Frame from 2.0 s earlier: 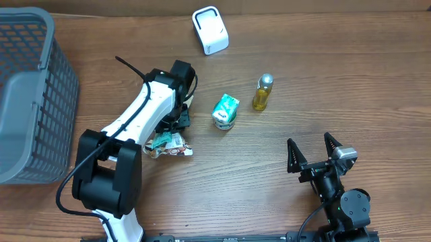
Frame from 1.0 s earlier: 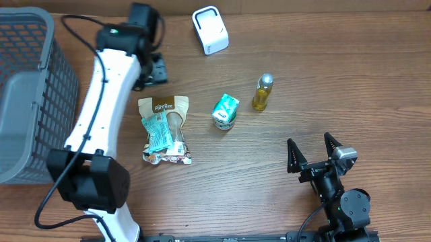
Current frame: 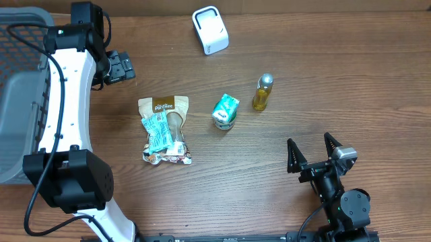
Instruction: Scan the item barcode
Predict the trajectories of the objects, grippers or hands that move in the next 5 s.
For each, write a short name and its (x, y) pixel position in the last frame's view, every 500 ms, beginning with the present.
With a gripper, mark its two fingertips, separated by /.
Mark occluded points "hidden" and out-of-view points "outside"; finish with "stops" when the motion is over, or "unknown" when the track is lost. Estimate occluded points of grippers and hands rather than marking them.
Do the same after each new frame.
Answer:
robot's right gripper: (291, 141)/(324, 134) (291, 141)/(324, 134) (294, 140)/(328, 131) (300, 104)/(341, 96) (272, 79)/(307, 75) (259, 72)/(289, 77) (253, 72)/(284, 78) (255, 73)/(285, 81) (260, 64)/(293, 73) (251, 78)/(278, 86) (258, 86)/(275, 91)

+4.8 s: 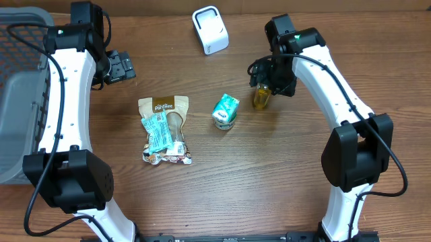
robot's right gripper: (254, 86)/(276, 92) (265, 89)/(278, 92) (257, 86)/(289, 91) (258, 87)/(289, 92) (261, 86)/(285, 89) (263, 90)/(283, 93) stops

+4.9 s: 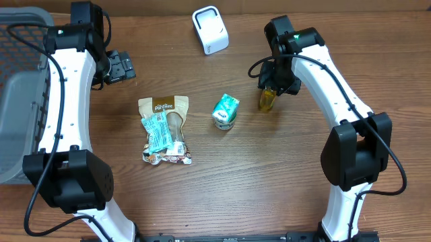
yellow bottle with silver cap: (269, 94) (269, 94) (268, 94) (271, 92) (280, 84) (269, 99) (229, 128) (227, 127) (238, 112) (251, 0) hidden
robot's right gripper: (264, 88)/(283, 91) (264, 88)/(283, 91) (265, 89)/(282, 91) (265, 89)/(275, 91) (291, 69)/(300, 72) (281, 90)/(287, 91) (243, 122)/(247, 122) (241, 121)/(244, 122) (249, 105)/(255, 105) outside (205, 2)/outside

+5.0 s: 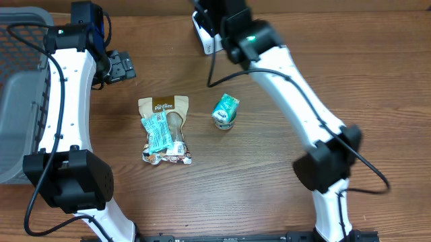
yellow bottle with silver cap: hidden hidden (218, 9) (213, 7) (280, 34) (321, 77) (330, 96) stops
robot's right gripper: (205, 2)/outside (207, 6)/outside (212, 22)/(216, 15) (210, 14)/(215, 8) (273, 5)/(283, 0) (324, 82)/(333, 83) (327, 85)/(337, 87) (323, 64)/(352, 69) (266, 56)/(296, 61) (225, 85)/(242, 87) (226, 96)/(244, 101)

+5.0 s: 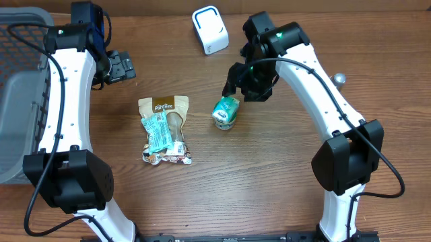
small teal tissue pack: (226, 108) (226, 108) (226, 108) (226, 108) (226, 108) (225, 108) (225, 108) (232, 106) (249, 99) (248, 110) (230, 118)
green-lidded jar: (226, 116) (226, 116) (226, 116) (226, 116) (226, 116) (226, 116) (226, 116) (226, 116) (226, 116) (226, 116) (207, 121)
robot's right gripper: (226, 96)/(244, 101) (230, 107)/(243, 111) (226, 111)/(237, 114) (228, 111)/(237, 113) (229, 111)/(236, 114) (227, 113)/(235, 116) (228, 113)/(235, 115) (231, 115)/(231, 116) (256, 98)/(256, 98) (254, 114)/(254, 114) (228, 122)/(228, 122)

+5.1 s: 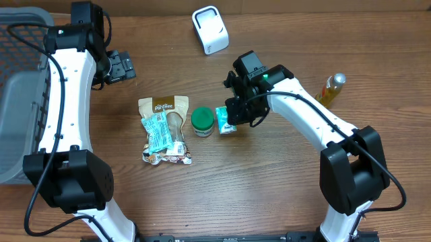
small teal tissue pack: (226, 120) (247, 123) (253, 124) (254, 124) (254, 124) (254, 124) (254, 124) (254, 124) (254, 124) (250, 116) (245, 116)
robot's right gripper: (231, 121)/(231, 121) (254, 124)/(254, 124) (253, 115)/(267, 111) (236, 121)/(246, 118) (245, 127)/(254, 124) (244, 126)/(253, 123) (247, 127)/(253, 126) (246, 127)/(252, 125) (249, 126)/(251, 125) (247, 123)/(247, 123) (248, 112)/(248, 112)

